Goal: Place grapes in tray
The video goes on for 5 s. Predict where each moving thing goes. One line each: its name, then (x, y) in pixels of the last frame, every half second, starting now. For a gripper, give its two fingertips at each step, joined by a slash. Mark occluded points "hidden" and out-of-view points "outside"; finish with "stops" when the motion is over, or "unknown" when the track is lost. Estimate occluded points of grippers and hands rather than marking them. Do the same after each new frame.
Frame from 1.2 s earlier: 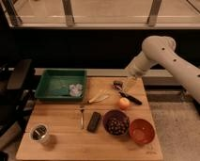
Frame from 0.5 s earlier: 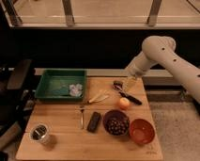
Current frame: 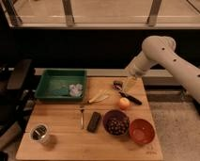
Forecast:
robot's right gripper: (125, 90)/(127, 71) (125, 90)/(127, 71) (125, 90)/(127, 71) (125, 92)/(125, 73) (129, 106)/(125, 86) (130, 117)/(124, 97) (131, 126)/(124, 107) (130, 130)/(121, 111) (125, 133)/(116, 115) (124, 134)/(116, 117) (121, 132)/(117, 120)

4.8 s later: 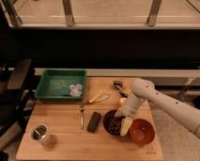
bunch of dark red grapes: (118, 126) (117, 126) (119, 127) (125, 113) (122, 90) (109, 73) (93, 68) (91, 68) (88, 68) (78, 66) (73, 67)
robot's right gripper: (122, 133)/(116, 118) (119, 128)/(117, 122) (120, 122)/(120, 121) (124, 109)/(124, 108) (122, 84)/(121, 83) (106, 65)/(106, 64) (88, 61)/(88, 60) (89, 61)/(89, 60) (87, 61)/(87, 60) (75, 59)/(75, 58) (68, 59)/(68, 58)

